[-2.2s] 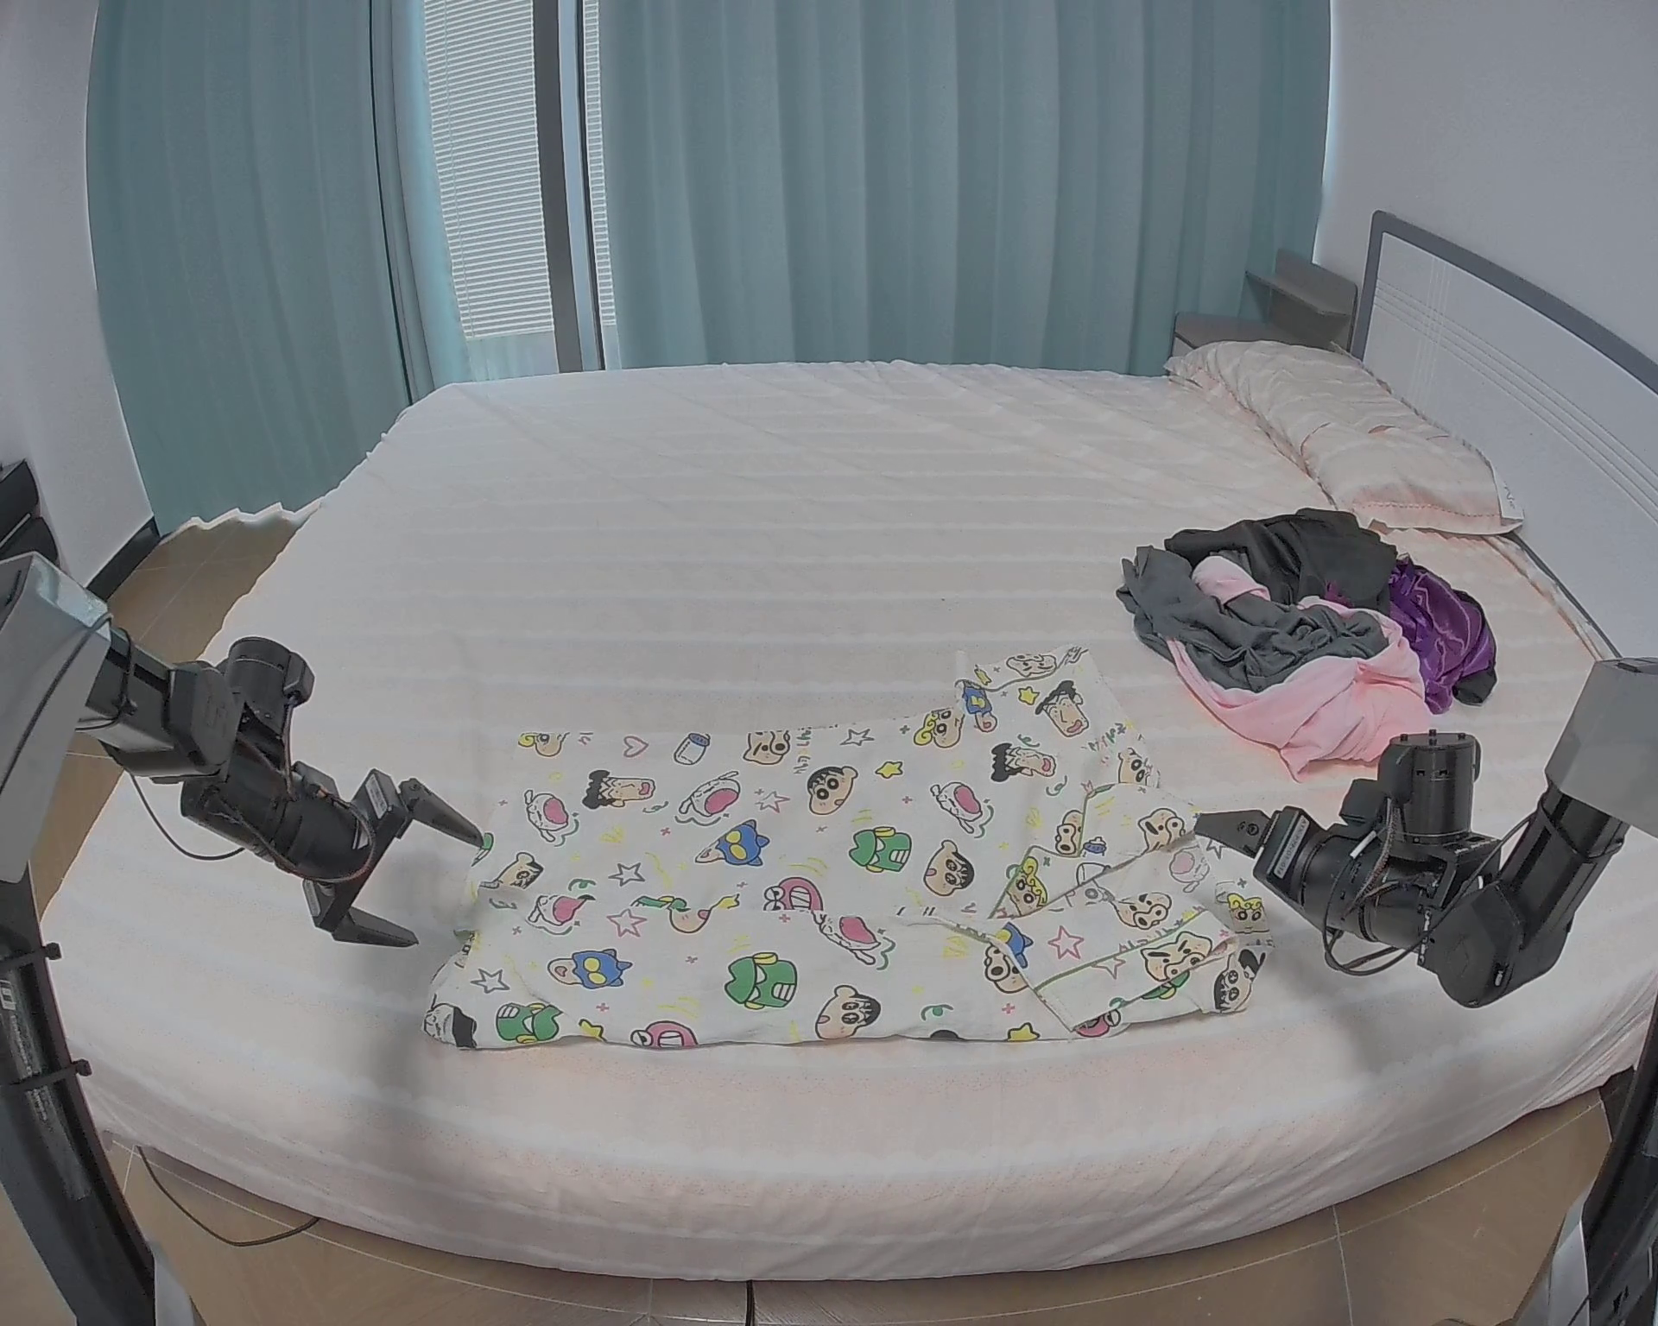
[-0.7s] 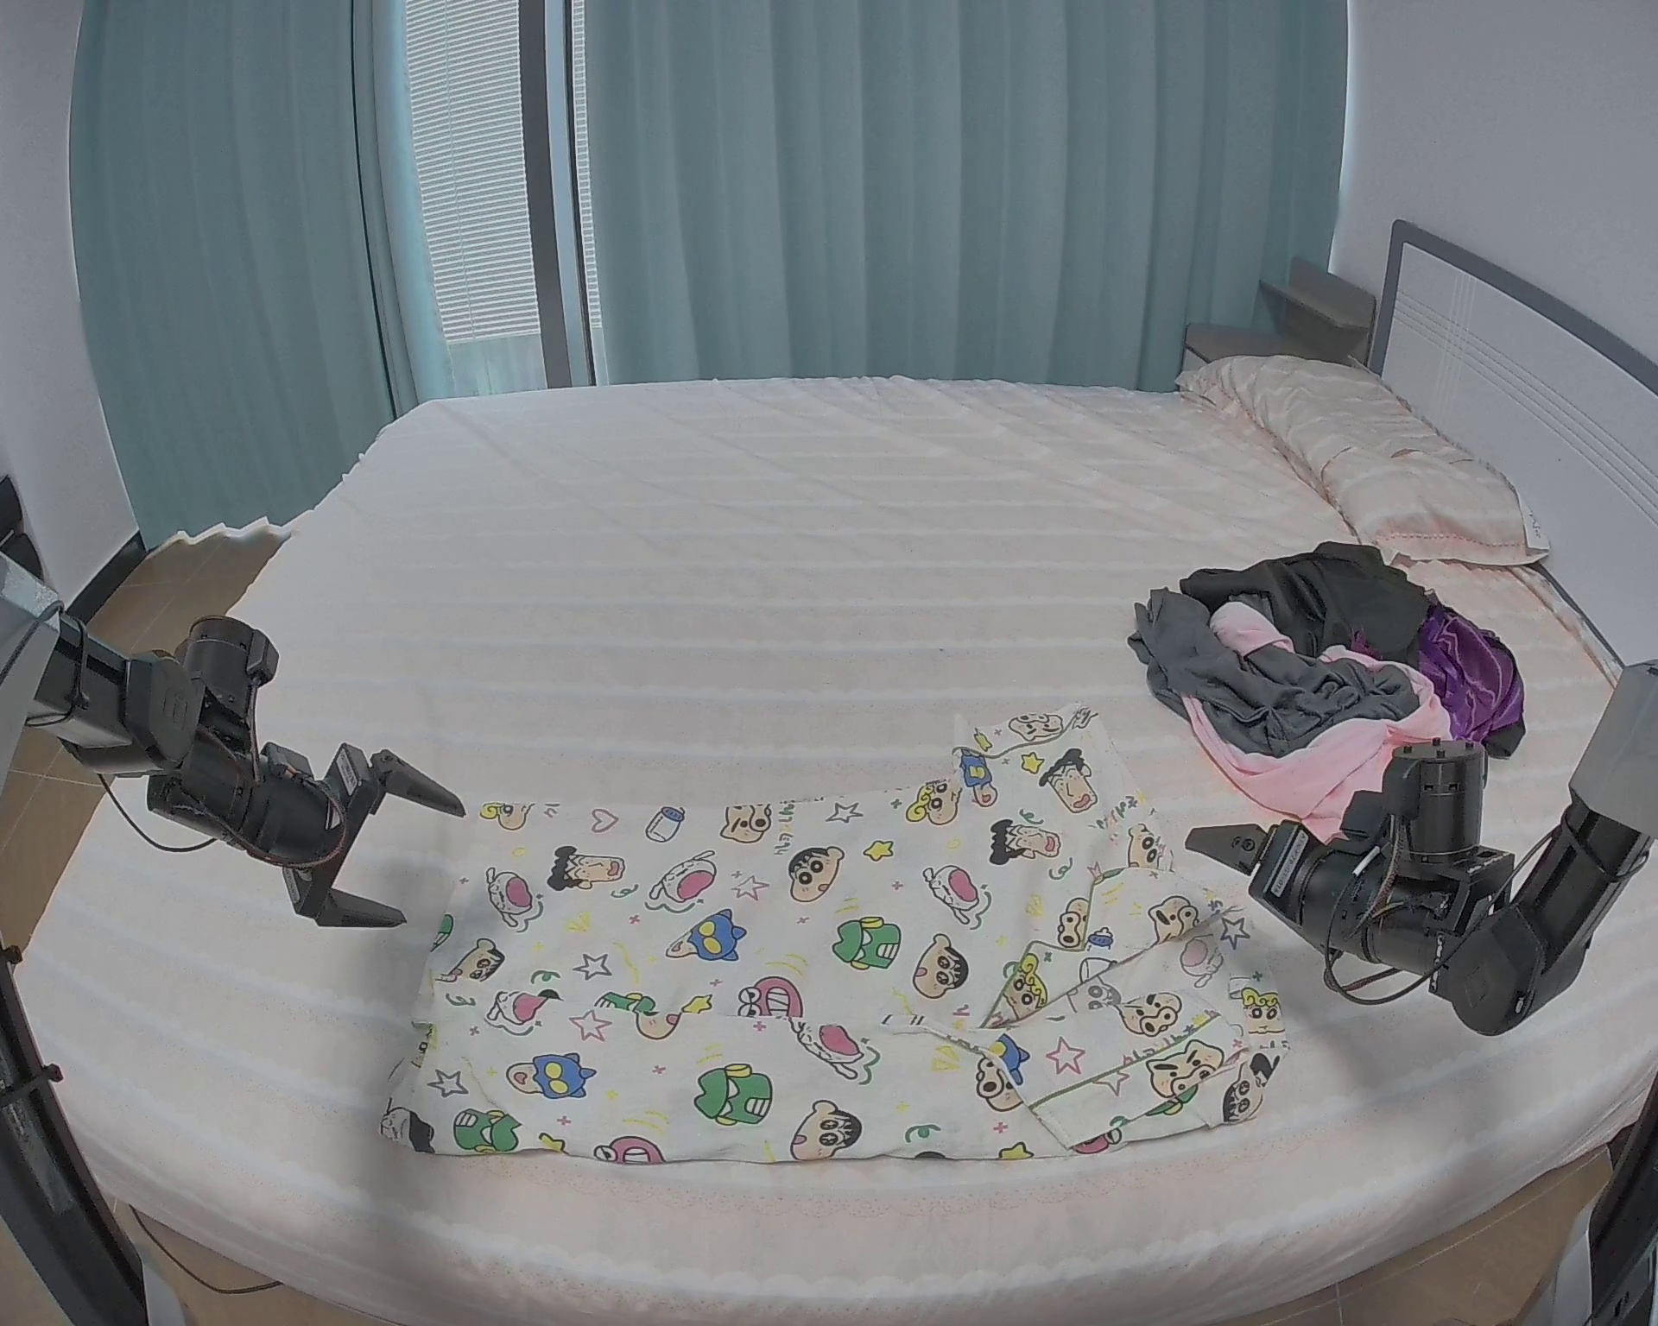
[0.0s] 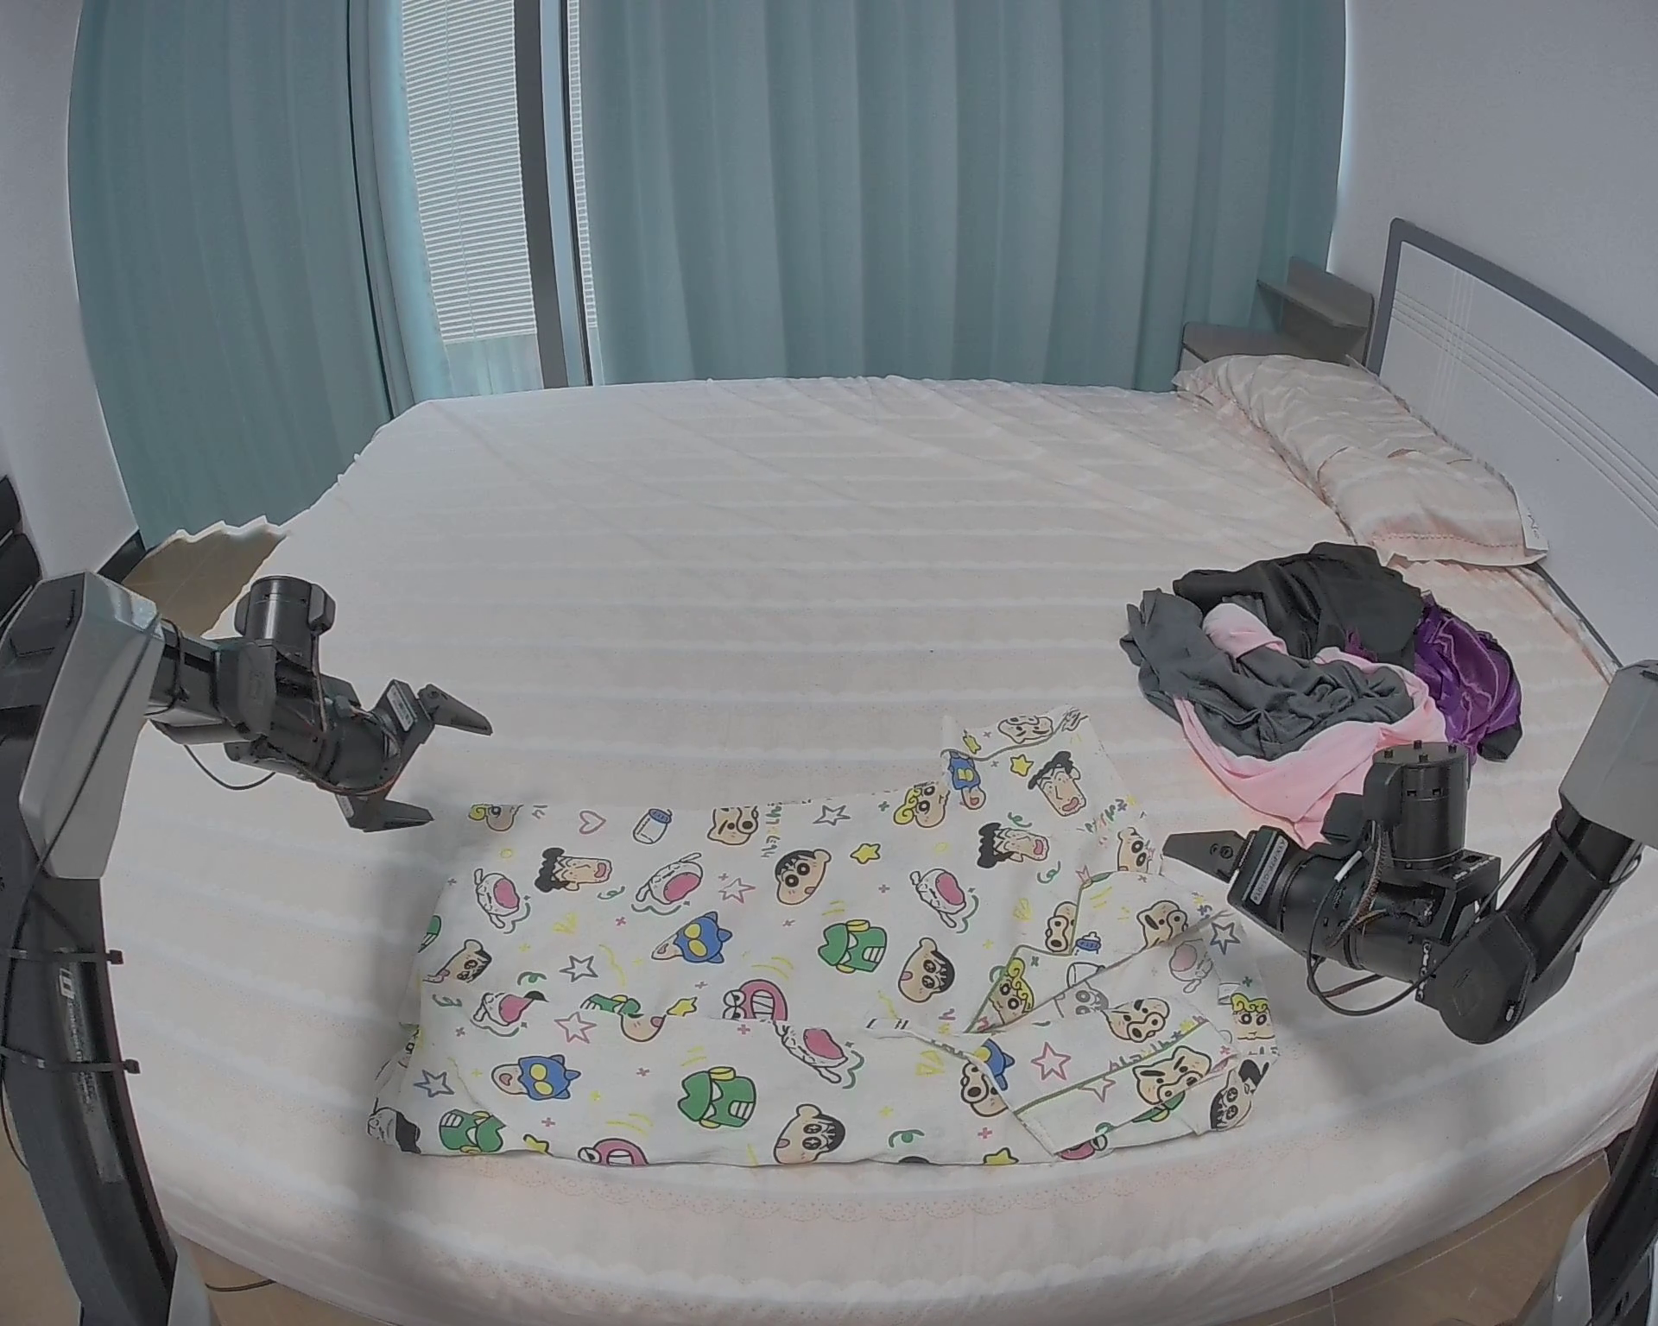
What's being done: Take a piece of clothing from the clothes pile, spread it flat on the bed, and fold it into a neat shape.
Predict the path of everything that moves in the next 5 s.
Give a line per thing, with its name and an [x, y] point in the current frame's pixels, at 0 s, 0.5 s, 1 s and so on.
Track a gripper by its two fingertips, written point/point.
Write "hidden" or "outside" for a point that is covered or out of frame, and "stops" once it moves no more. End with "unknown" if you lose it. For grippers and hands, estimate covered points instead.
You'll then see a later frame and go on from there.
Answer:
white cartoon-print pajama shirt: [826, 971] [826, 971] [826, 971] [825, 986] [824, 1005] stops
robot's left gripper: [433, 816]/[491, 733] [474, 816]/[537, 741] [461, 817]/[525, 743] [452, 831]/[518, 757] [457, 834]/[523, 762] [485, 823]/[507, 798] [480, 795]/[484, 790] [454, 788]/[474, 765] [456, 859]/[520, 797] [464, 857]/[508, 812] [472, 829]/[475, 826]
robot's right gripper: [1171, 844]/[1246, 899] [1162, 850]/[1238, 904] [1160, 857]/[1236, 910] [1157, 866]/[1234, 919] [1155, 870]/[1231, 922] [1145, 859]/[1222, 911] [1110, 748]/[1192, 805] [1092, 764]/[1180, 809] [1098, 775]/[1185, 819] [1095, 776]/[1182, 820] [1087, 755]/[1175, 799]

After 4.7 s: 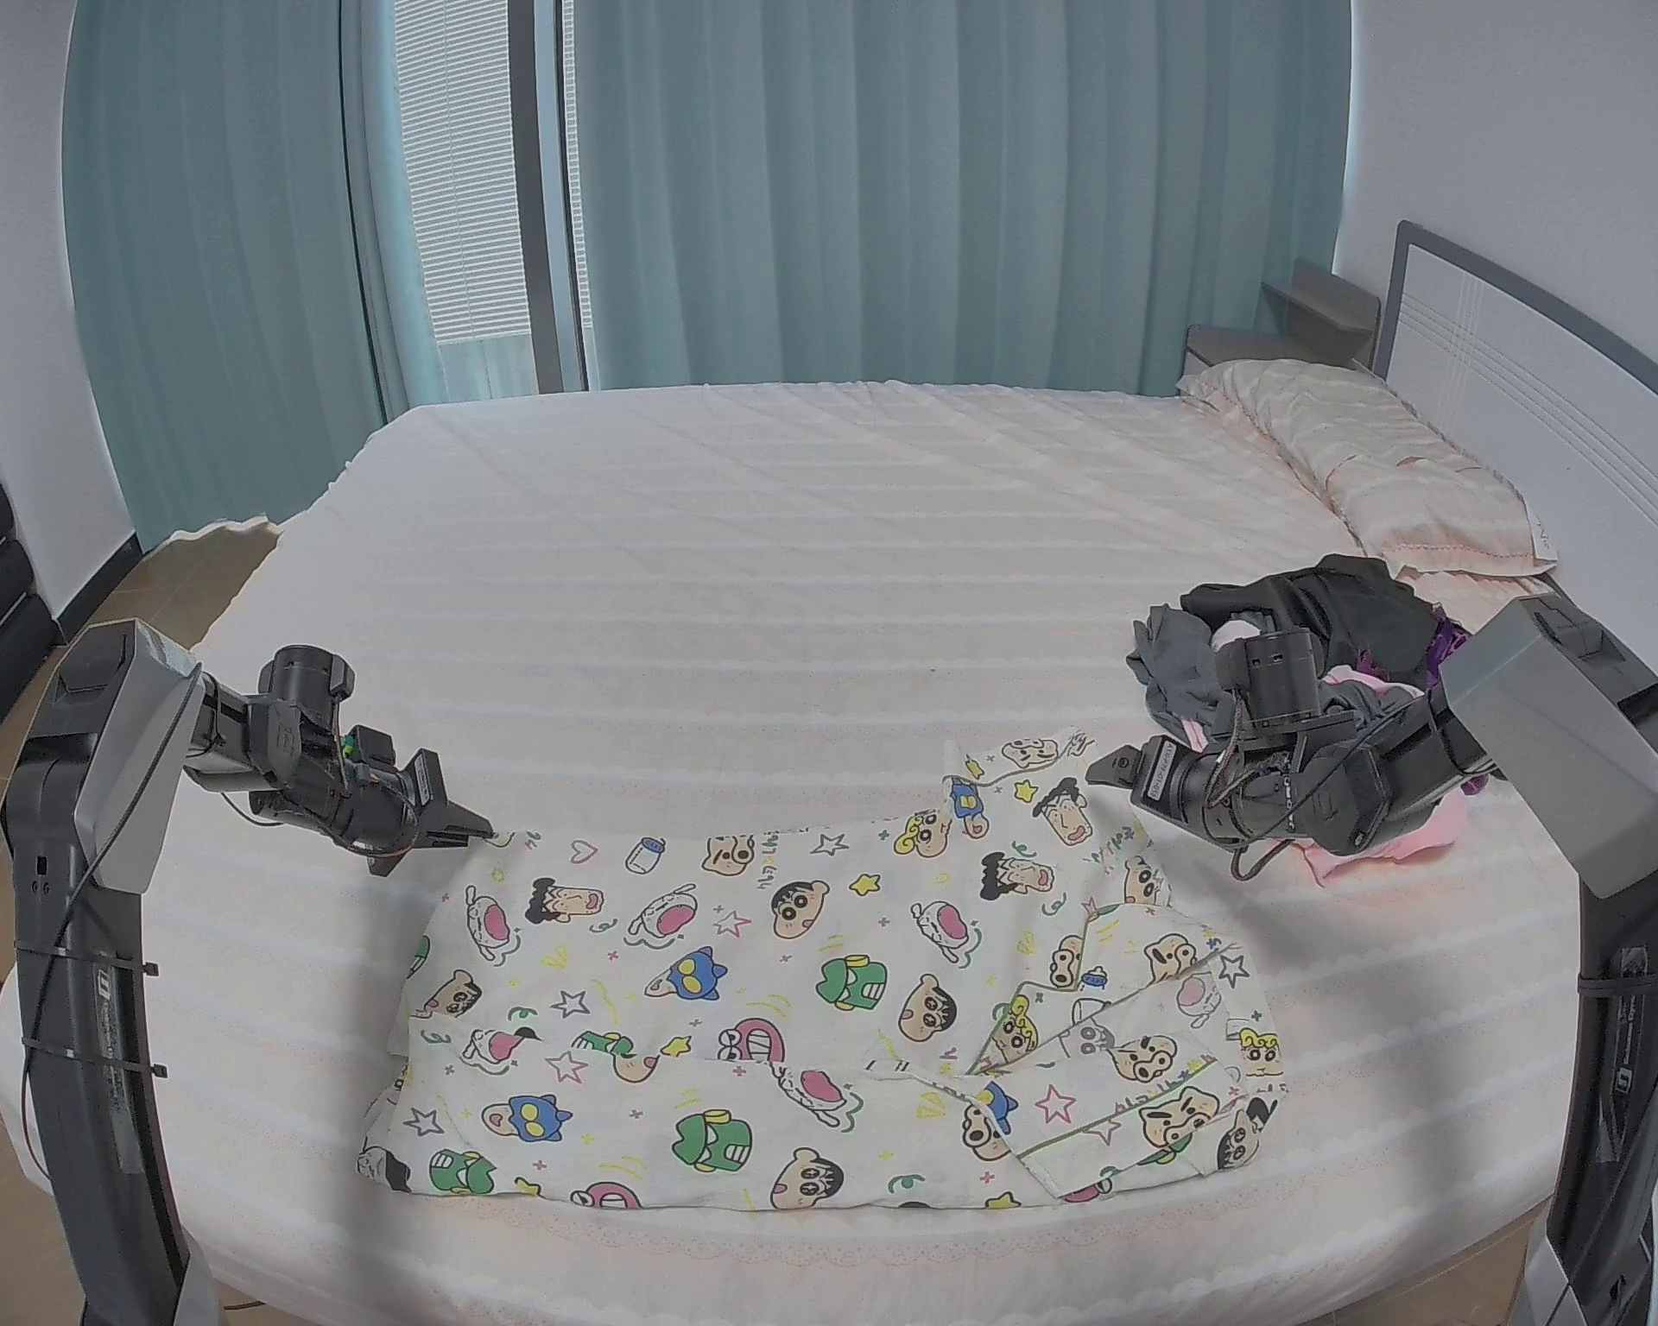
white cartoon-print pajama shirt: [824, 1005] [821, 1002] [819, 1000] [819, 997] [819, 997] [819, 997] [819, 1000] [822, 1014] [824, 1031] [824, 1046] [822, 1052]
robot's left gripper: [483, 838]/[489, 832] [462, 816]/[466, 813] [452, 798]/[455, 794] [446, 792]/[449, 788] [428, 777]/[431, 774] [429, 773]/[433, 769] [432, 809]/[436, 806] [428, 838]/[432, 836] [415, 892]/[419, 890] [401, 968]/[405, 967] [405, 1020]/[409, 1019]
robot's right gripper: [1094, 775]/[1181, 819] [1073, 741]/[1161, 786] [1052, 759]/[1120, 786] [1093, 765]/[1097, 767] [1095, 727]/[1100, 729] [1102, 727]/[1107, 730] [1116, 746]/[1120, 748] [1127, 808]/[1132, 809] [1140, 854]/[1146, 855] [1149, 928]/[1154, 928] [1160, 982]/[1165, 983]

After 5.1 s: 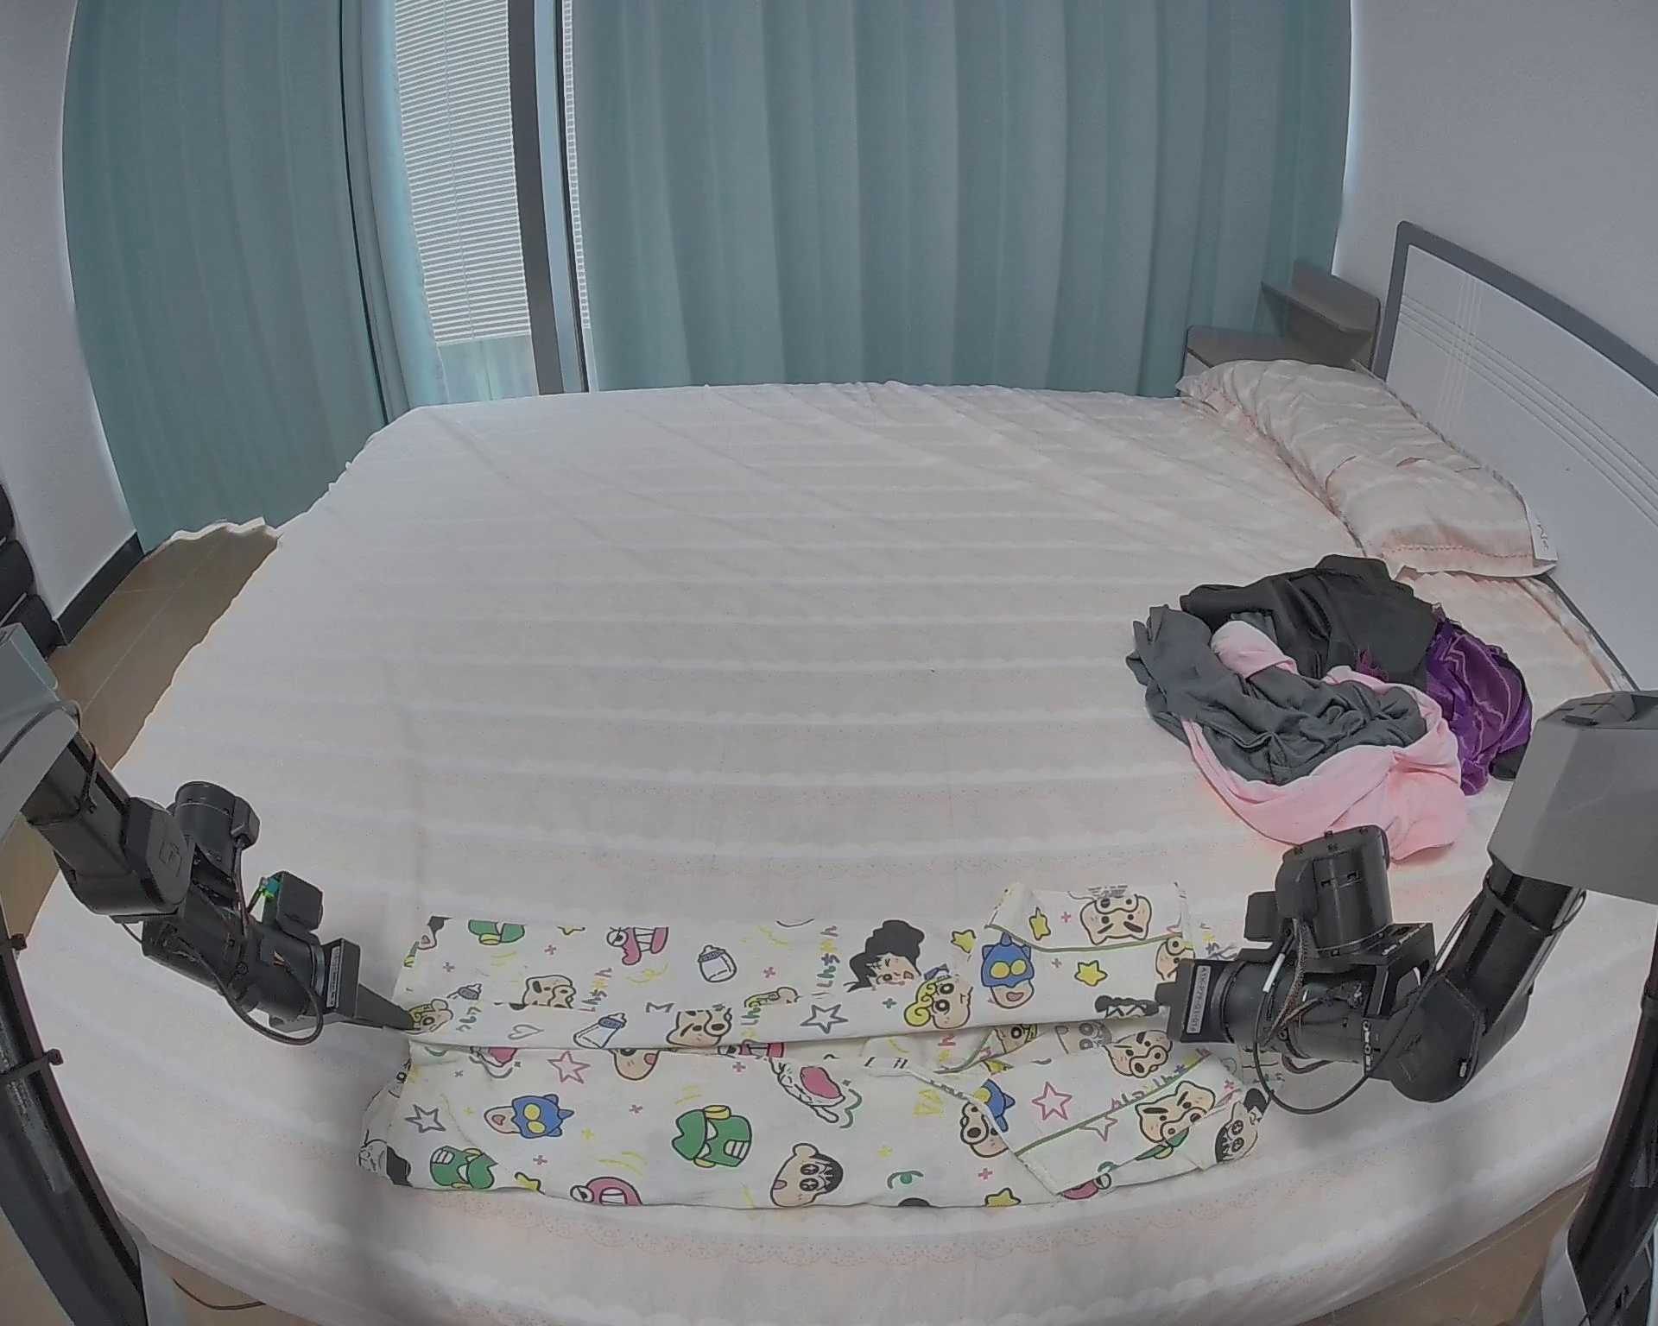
white cartoon-print pajama shirt: [821, 1054] [821, 1057] [821, 1057] [823, 1057] [824, 1057] [824, 1058] [824, 1059] [824, 1059] [826, 1051] [825, 1023] [832, 992]
robot's left gripper: [405, 1024]/[409, 1023] [403, 1043]/[423, 1039] [370, 1041]/[422, 1016] [339, 1039]/[377, 970] [339, 1039]/[377, 968] [339, 1042]/[378, 971] [340, 1043]/[378, 973] [343, 1046]/[381, 976] [351, 1051]/[392, 983] stops
robot's right gripper: [1162, 989]/[1167, 989] [1159, 1014]/[1188, 1015] [1130, 975]/[1222, 1005] [1106, 957]/[1187, 996] [1157, 1000]/[1162, 1003] [1167, 1007]/[1191, 1019] [1140, 917]/[1222, 959] [1028, 879]/[1113, 923] [1074, 868]/[1148, 921] [1109, 887]/[1180, 944] [1112, 888]/[1183, 945]

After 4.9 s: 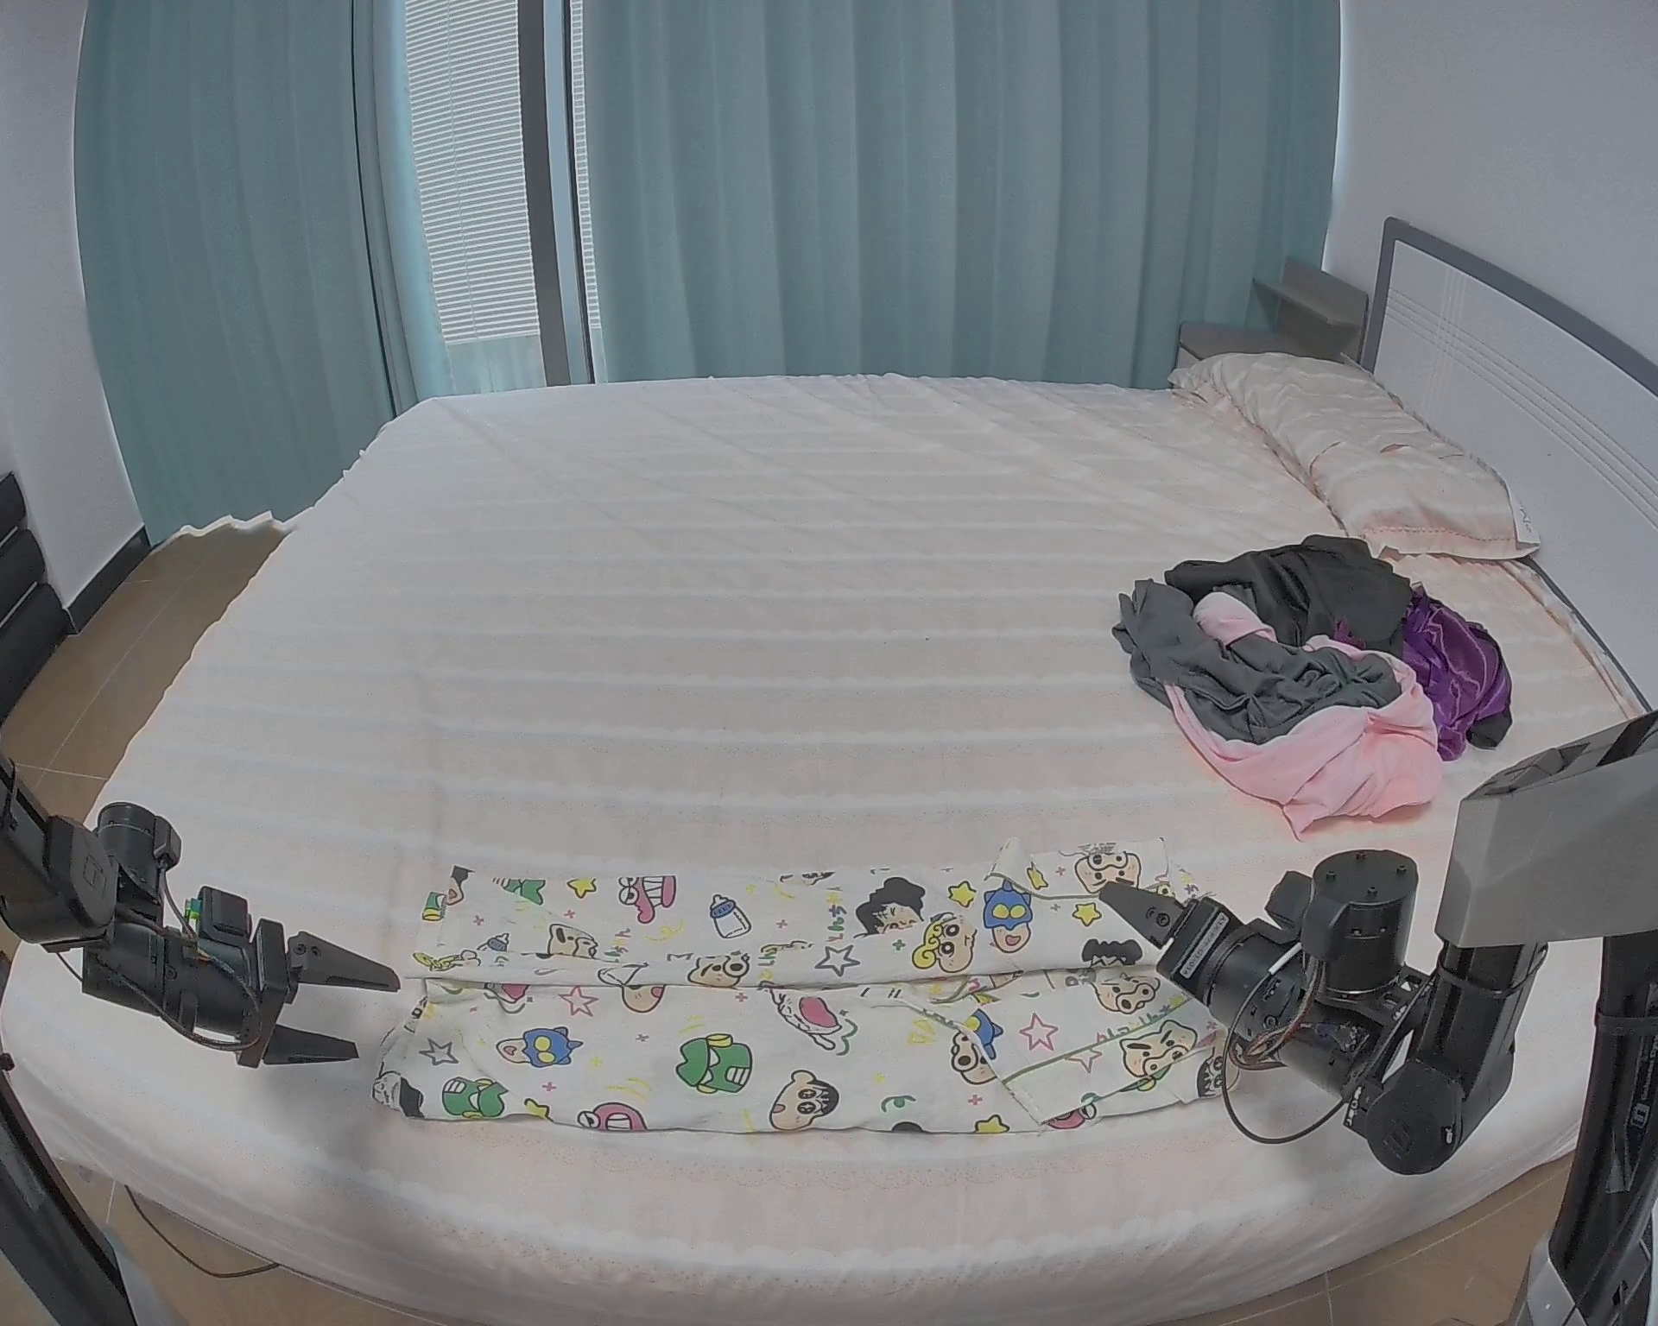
white cartoon-print pajama shirt: [819, 992] [886, 994] stops
robot's left gripper: [355, 1051]/[397, 985] [378, 1032]/[422, 958] [430, 991]/[498, 917] [455, 1017]/[530, 945] [499, 978]/[507, 970] [494, 936]/[498, 932] [500, 928]/[505, 923] [467, 985]/[546, 911] [458, 983]/[532, 899] [497, 961]/[501, 956] [491, 948]/[495, 944]
robot's right gripper: [1112, 888]/[1182, 945] [1112, 887]/[1183, 945] [1113, 889]/[1183, 946] [1112, 892]/[1183, 948] [1109, 897]/[1180, 953] [1097, 873]/[1174, 921] [1058, 871]/[1151, 909] [1046, 881]/[1140, 916] stops

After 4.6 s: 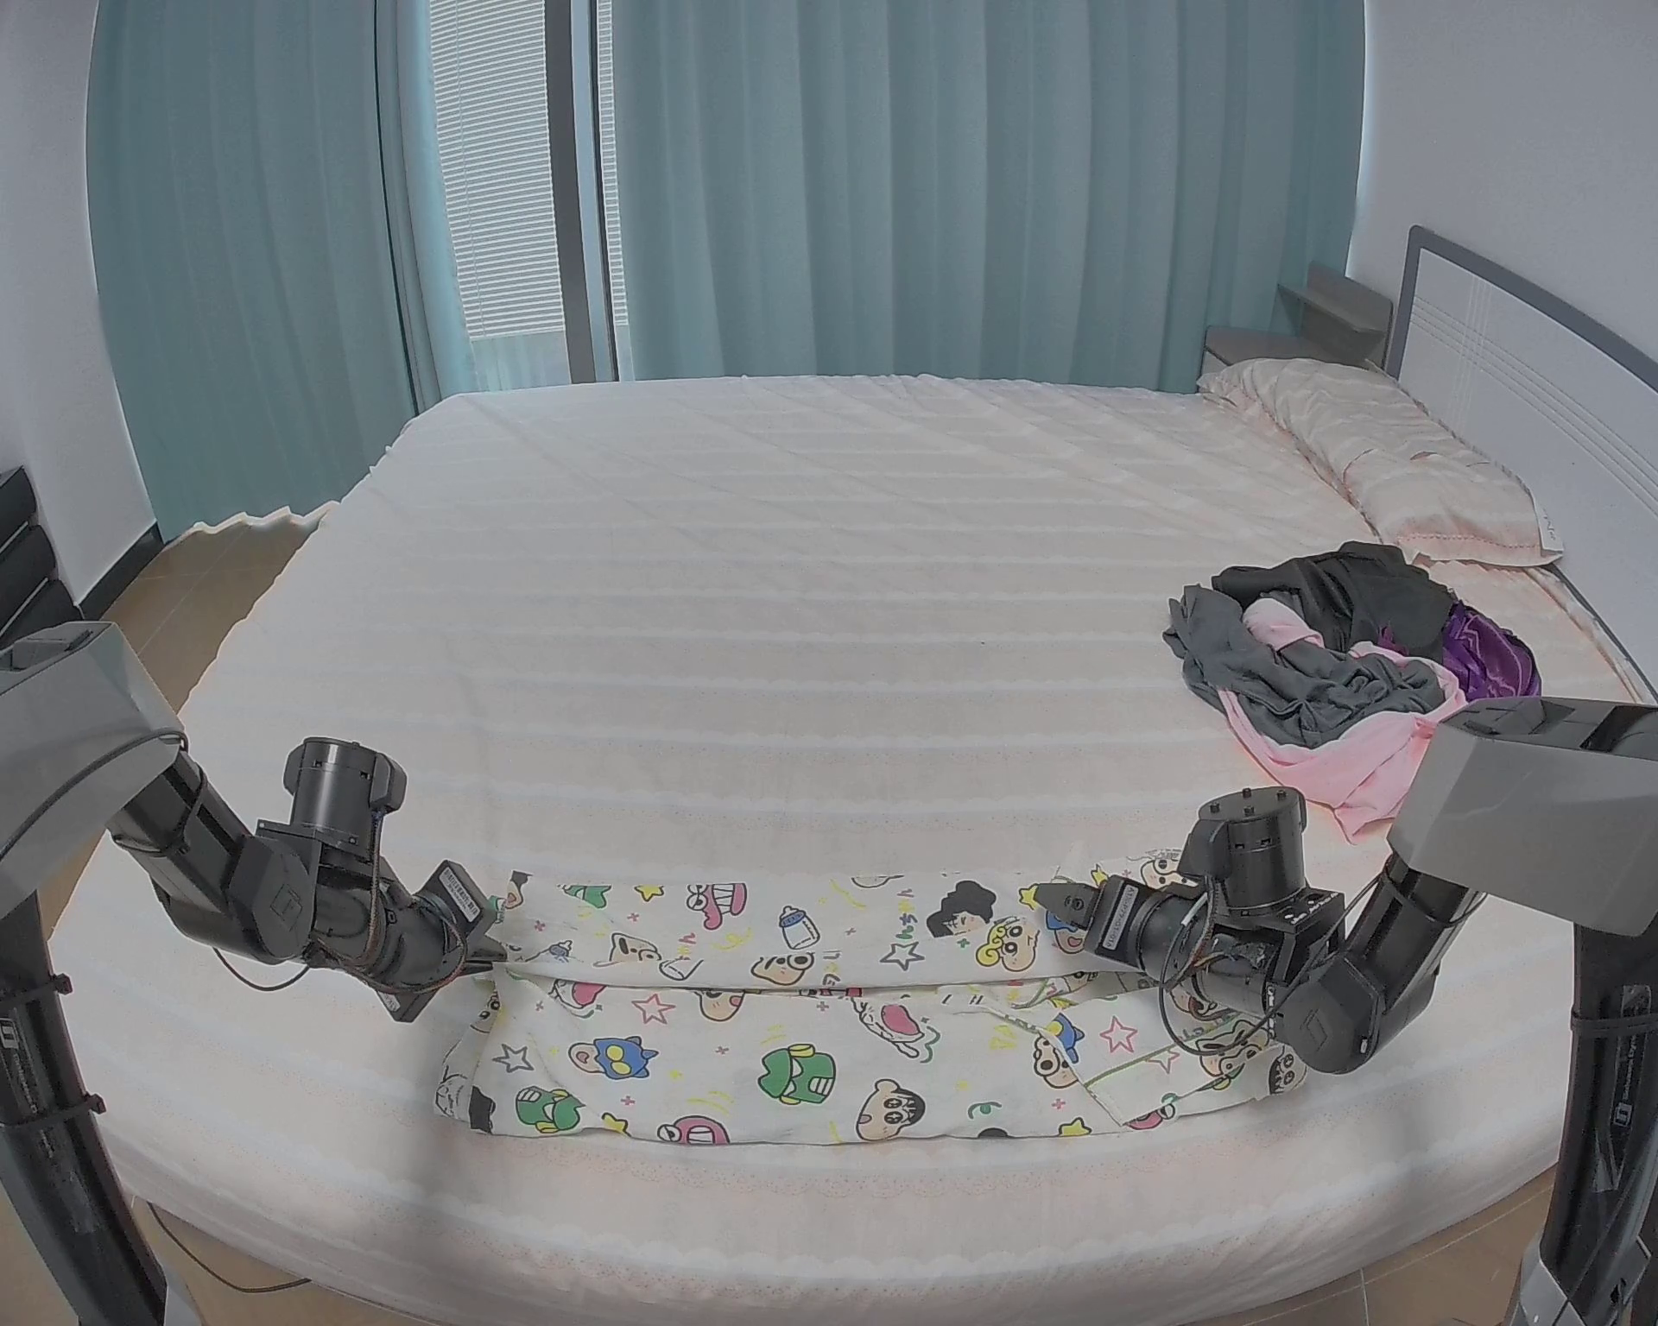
robot's left gripper: [496, 958]/[500, 953] [483, 973]/[488, 969] [428, 974]/[514, 896] [544, 965]/[615, 857] [585, 998]/[653, 894] [591, 1028]/[665, 925] [578, 1013]/[651, 908] [471, 917]/[557, 842] [467, 920]/[554, 869] [471, 926]/[556, 882] [479, 911]/[483, 908]

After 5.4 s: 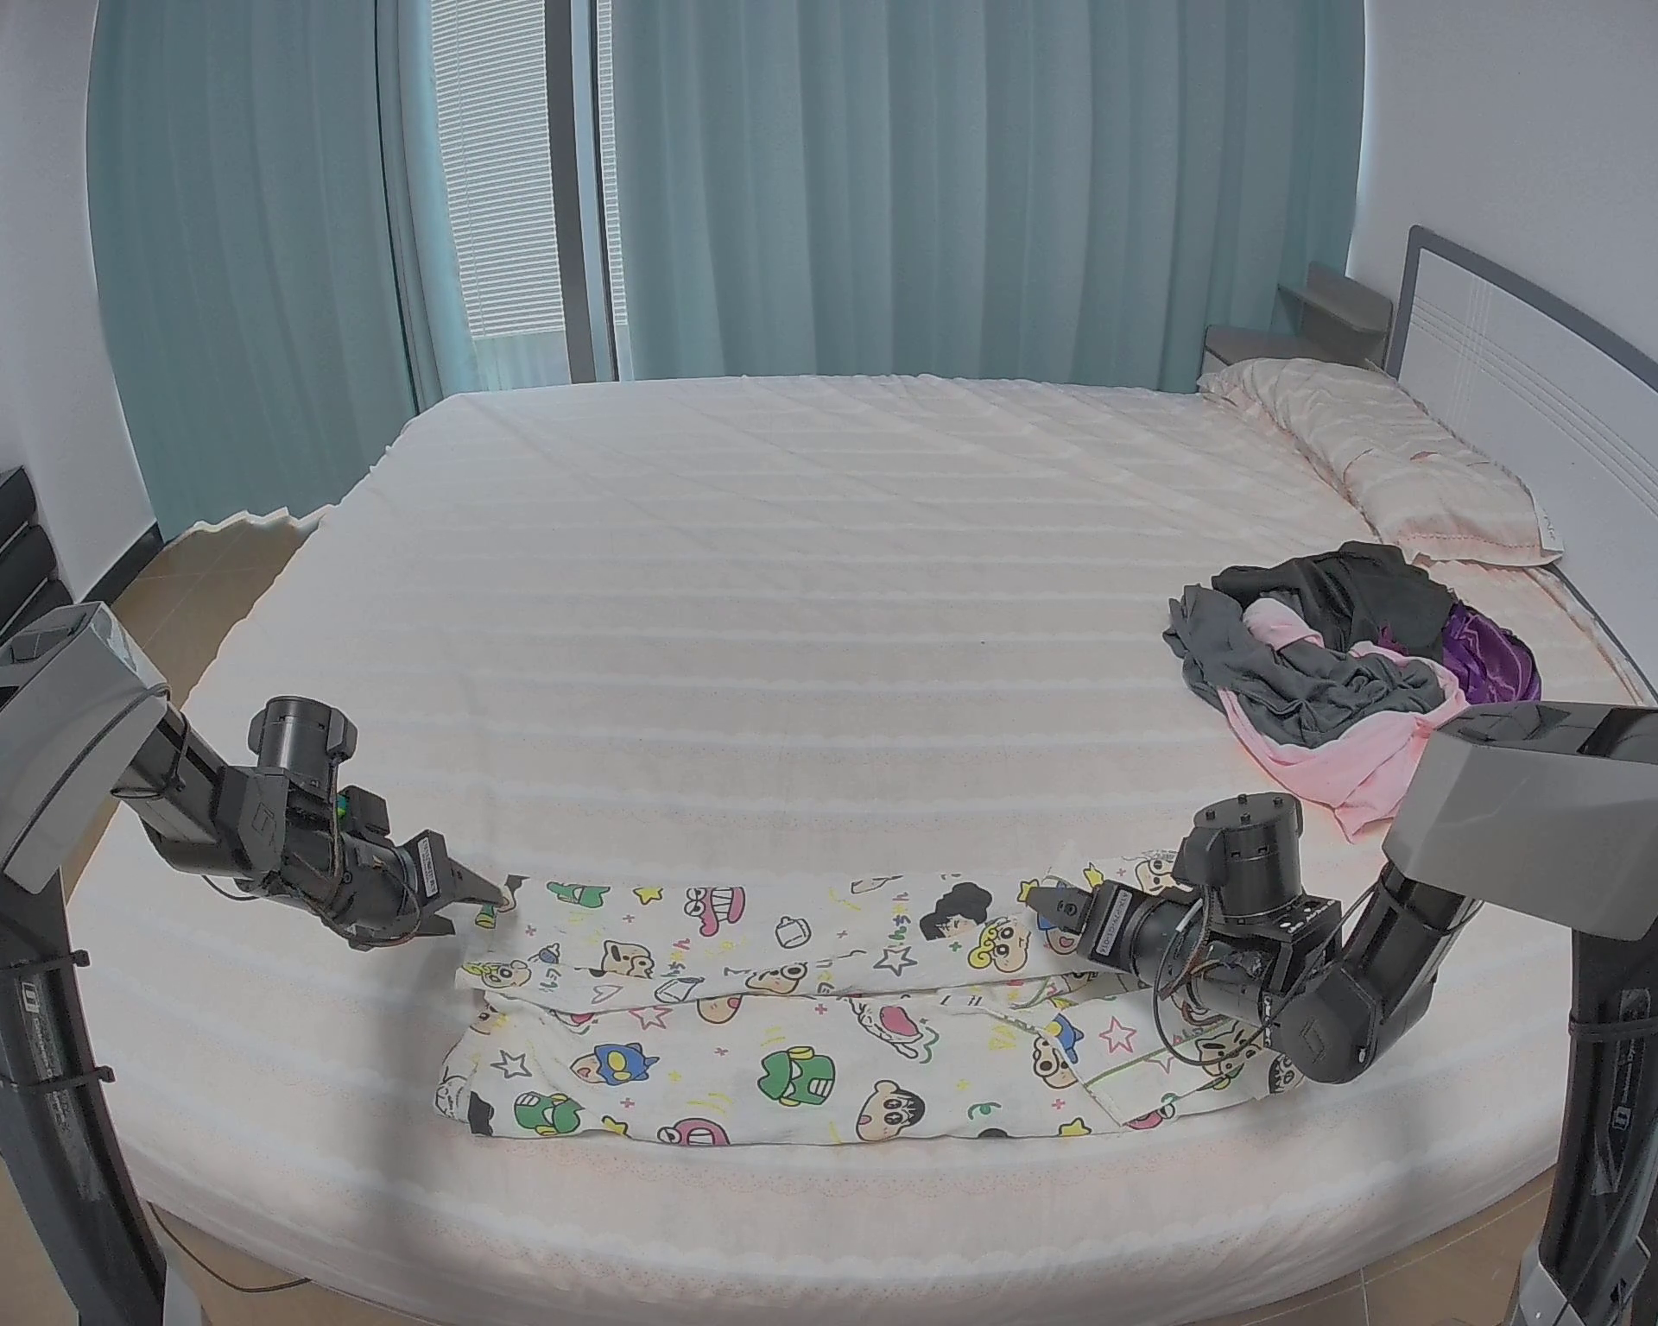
robot's left gripper: [453, 928]/[503, 901] [471, 934]/[542, 886] [498, 905]/[502, 903] [484, 862]/[488, 859] [478, 867]/[482, 864] [482, 838]/[485, 835] [473, 853]/[476, 850] [472, 858]/[476, 855] [473, 860]/[476, 857] [474, 869]/[478, 865] [477, 881]/[482, 877]
robot's right gripper: [1036, 894]/[1130, 928] [1037, 893]/[1130, 927] [1039, 891]/[1132, 926] [1039, 890]/[1132, 925] [1039, 890]/[1132, 925] [1044, 872]/[1136, 909] [1086, 868]/[1178, 908] [1155, 897]/[1245, 939] [1186, 917]/[1197, 923] [1197, 880]/[1201, 882] [1200, 887]/[1206, 890]

